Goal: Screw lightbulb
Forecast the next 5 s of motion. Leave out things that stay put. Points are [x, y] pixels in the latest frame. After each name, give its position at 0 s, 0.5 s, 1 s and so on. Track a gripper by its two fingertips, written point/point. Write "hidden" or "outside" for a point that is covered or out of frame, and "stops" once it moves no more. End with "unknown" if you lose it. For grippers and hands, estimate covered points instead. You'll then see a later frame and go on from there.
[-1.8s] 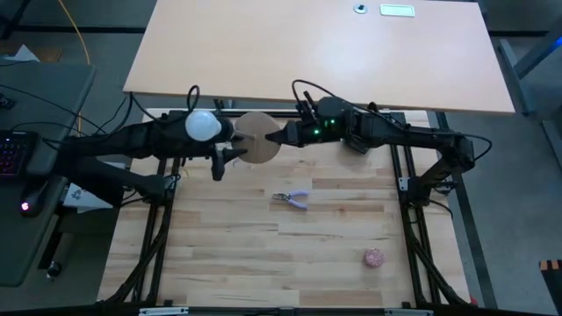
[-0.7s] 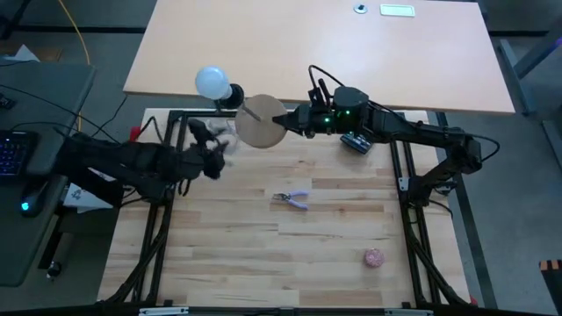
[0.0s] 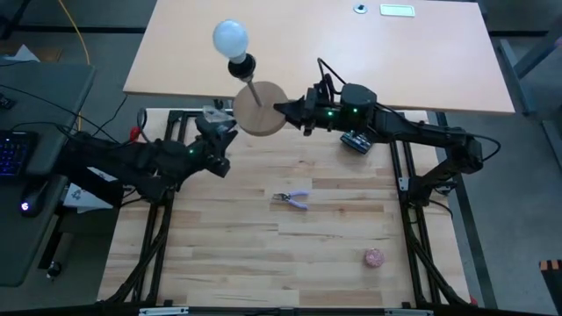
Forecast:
lamp with round wooden base: [257, 99] [255, 102] [253, 104] [253, 104] [247, 100] [243, 112] [235, 175] [177, 154] [200, 163] [232, 150] [247, 136]
white lightbulb: [231, 40] [228, 44] [223, 48] [224, 47] [213, 28] [219, 35] [272, 121] [251, 107] [255, 112] [254, 90] [256, 73]
robot's left gripper: [236, 122]/[237, 131] [241, 126]/[242, 133] [242, 128]/[241, 135] [247, 121]/[248, 129] [248, 119]/[250, 125] [233, 123]/[236, 131] [226, 193]/[221, 201] [169, 164]/[159, 171] [188, 168]/[181, 175] [214, 145]/[213, 154] [237, 151]/[236, 160]
robot's right gripper: [274, 108]/[275, 112] [274, 108]/[274, 112] [273, 109]/[274, 113] [273, 111]/[273, 116] [273, 110]/[273, 116] [285, 100]/[283, 103] [294, 139]/[295, 121] [294, 146]/[291, 129] [291, 134]/[285, 118] [284, 158]/[280, 139] [271, 167]/[269, 146]

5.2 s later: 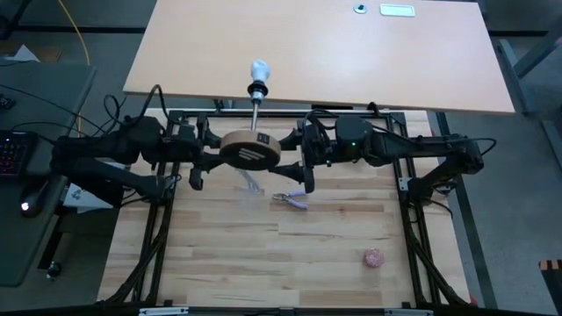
lamp with round wooden base: [252, 135] [254, 138] [261, 129] [259, 134] [257, 138] [258, 139] [239, 154] [225, 165] stops
white lightbulb: [260, 72] [258, 80] [268, 69] [265, 70] [261, 75] [261, 76] [263, 98] [269, 123] [277, 137] stops
robot's left gripper: [237, 145]/[237, 154] [241, 145]/[241, 153] [220, 133]/[219, 146] [233, 135]/[236, 154] [244, 147]/[241, 168] [249, 148]/[248, 167] [235, 158]/[233, 166] [202, 170]/[196, 176] [204, 174]/[198, 177] stops
robot's right gripper: [270, 168]/[269, 148] [269, 157]/[269, 148] [272, 149]/[274, 140] [266, 159]/[267, 150] [268, 159]/[269, 150] [267, 160]/[268, 151] [266, 169]/[268, 155] [284, 147]/[289, 131] [295, 123]/[297, 120] [287, 124]/[293, 132] [294, 133]/[298, 132]

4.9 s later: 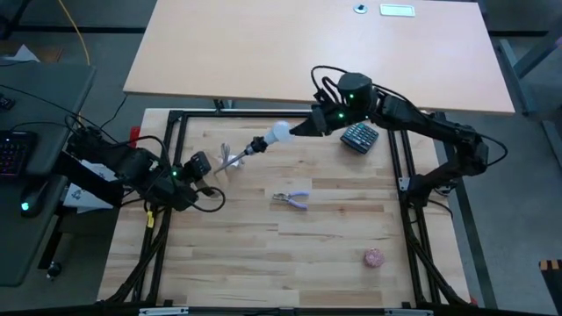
lamp with round wooden base: [221, 167] [224, 171] [226, 173] [228, 173] [230, 173] [231, 173] [233, 169] [234, 167] [233, 169] [227, 169] [224, 176]
white lightbulb: [279, 133] [280, 136] [282, 139] [285, 141] [288, 142] [287, 141] [287, 135] [288, 130] [285, 129] [281, 139] [280, 146]
robot's left gripper: [206, 172]/[201, 176] [205, 177]/[200, 181] [209, 179]/[203, 183] [212, 177]/[206, 180] [214, 177]/[209, 180] [215, 178]/[210, 182] [216, 171]/[211, 175] [217, 168]/[211, 172] [222, 178]/[217, 183] [208, 176]/[202, 179] [210, 181]/[204, 185]
robot's right gripper: [290, 130]/[294, 132] [297, 146]/[293, 128] [293, 144]/[288, 124] [293, 147]/[288, 127] [291, 151]/[285, 131] [290, 151]/[285, 131] [286, 143]/[289, 131] [283, 135]/[291, 140] [288, 148]/[287, 130] [303, 149]/[299, 130] [297, 147]/[289, 133]

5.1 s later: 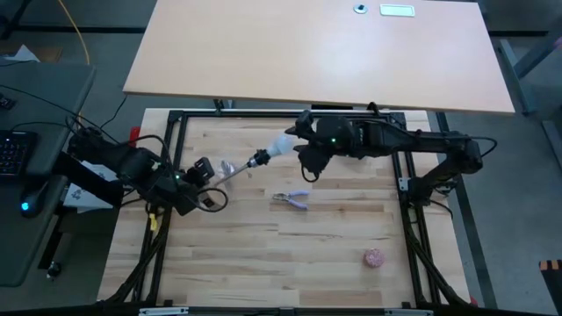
lamp with round wooden base: [224, 178] [225, 177] [220, 184] [223, 193] [231, 189] [246, 169] [261, 148] [271, 133] [274, 124] [277, 108] [267, 116]
white lightbulb: [280, 147] [282, 144] [280, 157] [278, 156] [277, 142] [279, 108] [280, 75] [282, 52] [284, 45] [288, 31] [265, 40]
robot's left gripper: [208, 182]/[202, 186] [209, 183]/[203, 187] [203, 189]/[197, 192] [204, 193]/[198, 196] [205, 209]/[199, 215] [222, 166]/[219, 173] [254, 146]/[254, 154] [256, 143]/[256, 151] [254, 138]/[257, 153] [223, 137]/[231, 145] [232, 142]/[224, 133]
robot's right gripper: [293, 146]/[286, 131] [287, 151]/[281, 135] [285, 161]/[279, 144] [283, 169]/[276, 153] [280, 163]/[272, 152] [294, 144]/[298, 121] [285, 165]/[286, 144] [273, 159]/[276, 141] [276, 148]/[278, 139] [280, 131]/[282, 122] [272, 137]/[273, 129]

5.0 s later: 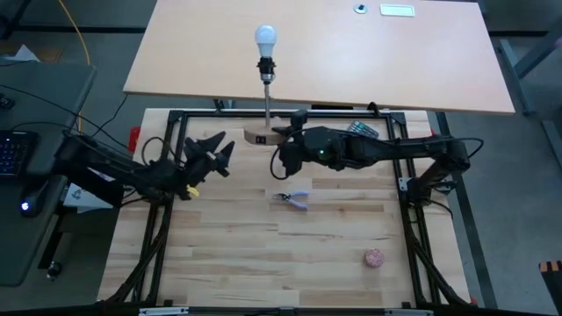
lamp with round wooden base: [267, 116] [261, 121] [259, 127] [259, 128] [256, 128] [233, 125] [213, 121] [207, 110] [197, 93] [200, 94] [203, 96]
white lightbulb: [265, 40] [251, 47] [244, 55] [246, 58] [253, 70] [267, 102] [278, 131] [272, 132] [270, 108] [274, 109] [275, 110]
robot's left gripper: [232, 142]/[224, 133] [246, 145]/[238, 136] [253, 146]/[246, 137] [254, 147]/[251, 143] [251, 143]/[249, 140] [226, 138]/[228, 138] [195, 125]/[200, 128] [186, 114]/[192, 118] [177, 100]/[185, 103] [181, 101]/[188, 104] [183, 102]/[190, 105]
robot's right gripper: [272, 137]/[273, 129] [267, 140]/[267, 133] [268, 146]/[267, 139] [268, 147]/[267, 140] [271, 150]/[271, 134] [290, 162]/[294, 142] [308, 158]/[313, 141] [300, 128]/[310, 129] [271, 110]/[276, 118] [274, 103]/[279, 111] [272, 108]/[277, 113]

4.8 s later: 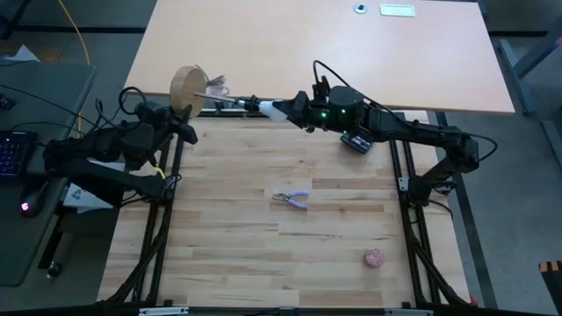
lamp with round wooden base: [202, 95] [203, 97] [205, 100] [210, 114] [212, 124] [213, 126] [212, 124] [208, 117] [204, 105] [200, 91] [203, 93]
white lightbulb: [275, 110] [275, 111] [276, 112] [276, 121] [276, 130] [276, 130] [274, 130] [271, 119] [272, 119] [273, 107] [275, 109]
robot's left gripper: [184, 102]/[191, 105] [183, 102]/[189, 105] [184, 104]/[190, 106] [191, 118]/[196, 120] [193, 130]/[198, 130] [192, 127]/[197, 127] [192, 126]/[197, 127] [189, 122]/[194, 123] [183, 109]/[190, 112] [180, 95]/[187, 98] [185, 98]/[191, 101]
robot's right gripper: [273, 105]/[278, 112] [270, 119]/[276, 115] [273, 125]/[277, 107] [276, 127]/[276, 110] [278, 140]/[273, 128] [277, 136]/[274, 121] [276, 145]/[274, 125] [276, 145]/[275, 119] [279, 128]/[292, 106] [279, 118]/[292, 103] [274, 125]/[285, 104]

